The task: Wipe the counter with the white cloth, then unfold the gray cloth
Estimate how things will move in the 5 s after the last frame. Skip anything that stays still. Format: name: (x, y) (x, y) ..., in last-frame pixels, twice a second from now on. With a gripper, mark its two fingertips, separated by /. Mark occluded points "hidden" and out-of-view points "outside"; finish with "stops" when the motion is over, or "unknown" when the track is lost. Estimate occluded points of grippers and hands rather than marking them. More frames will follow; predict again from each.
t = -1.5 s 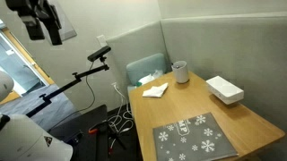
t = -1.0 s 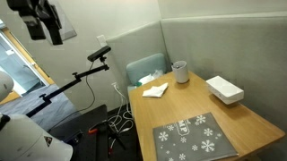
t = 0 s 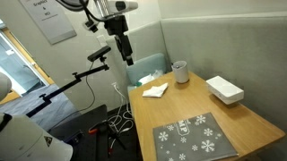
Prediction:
white cloth: (156, 91) (156, 91) (156, 91) (156, 91) (156, 91) (156, 91) (156, 91) (160, 92) (165, 94) (172, 102) (173, 106)
gripper: (131, 64)/(126, 60) (135, 68)/(130, 63) (148, 74)/(141, 69) (153, 84)/(145, 79) (157, 89)/(149, 83) (161, 92)/(153, 87) (162, 93)/(156, 90) (161, 92)/(160, 92) (166, 95)/(166, 95) (175, 103)/(175, 103) (178, 117)/(178, 116)

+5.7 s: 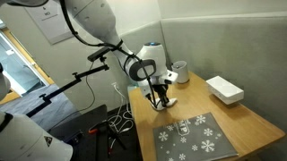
white cloth: (163, 103) (156, 95) (149, 86) (146, 83) (146, 85) stops
gripper: (165, 107)/(165, 106) (157, 98)/(157, 98) (154, 86)/(153, 86) (150, 81)/(150, 81) (153, 82)/(147, 80) (156, 80)/(145, 78) (160, 80)/(151, 75) (166, 84)/(157, 75) (175, 96)/(164, 82) (186, 117)/(171, 98) (189, 124)/(175, 103)

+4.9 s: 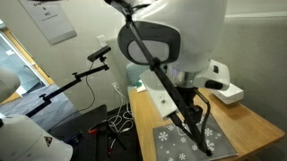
gray snowflake cloth: (191, 140) (191, 140) hidden (191, 140) (191, 140) (191, 140) (191, 140) (191, 139) (194, 139) (192, 134) (190, 129)
gripper: (187, 122)/(173, 102) (208, 157)/(191, 126) outside/(195, 145) outside/(193, 144) outside/(193, 141) outside/(195, 140) outside/(201, 149) (205, 155)/(205, 155) (206, 141)/(206, 141) (203, 126)/(202, 126) (195, 112)/(195, 112)

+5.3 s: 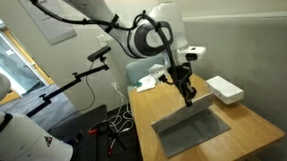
gray snowflake cloth: (189, 126) (188, 117) (186, 113) (187, 107) (189, 106) (187, 112) (184, 115) (185, 112) (184, 109) (183, 107) (182, 109)
gripper: (190, 105)/(190, 105) (185, 94)/(185, 94) (180, 87)/(179, 87) (178, 82)/(178, 82) (180, 80)/(180, 80) (176, 84)/(176, 84) (173, 89)/(173, 89) (171, 87)/(171, 87) (170, 83)/(170, 84) (165, 82)/(165, 82) (163, 81)/(158, 80)

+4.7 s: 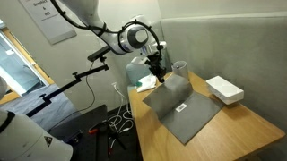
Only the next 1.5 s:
gripper: (163, 82)/(162, 81) (163, 80)/(156, 77) (166, 78)/(155, 74) (161, 76)/(149, 71)

